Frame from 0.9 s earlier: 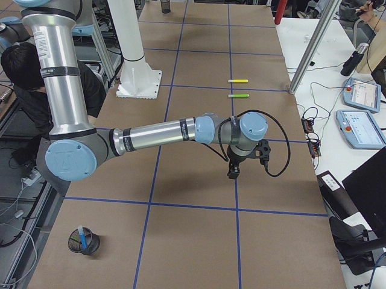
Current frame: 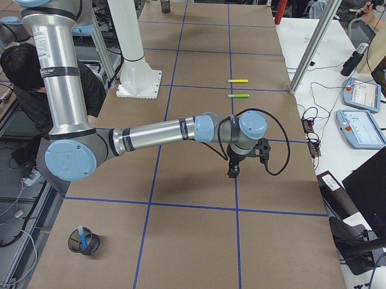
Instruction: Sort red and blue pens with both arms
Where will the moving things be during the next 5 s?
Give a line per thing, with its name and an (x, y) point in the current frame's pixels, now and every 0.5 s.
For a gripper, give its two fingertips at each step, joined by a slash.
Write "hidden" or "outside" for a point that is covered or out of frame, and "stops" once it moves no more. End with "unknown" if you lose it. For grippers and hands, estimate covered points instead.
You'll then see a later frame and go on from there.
robot's right gripper: (230, 154)/(230, 174) (230, 152)/(231, 172) (230, 151)/(231, 171) (230, 152)/(230, 172) (230, 152)/(230, 172) (229, 157)/(229, 177) (226, 162)/(226, 183) (221, 176)/(221, 196) (223, 178)/(223, 198) (224, 183)/(223, 204) (221, 186)/(220, 207)

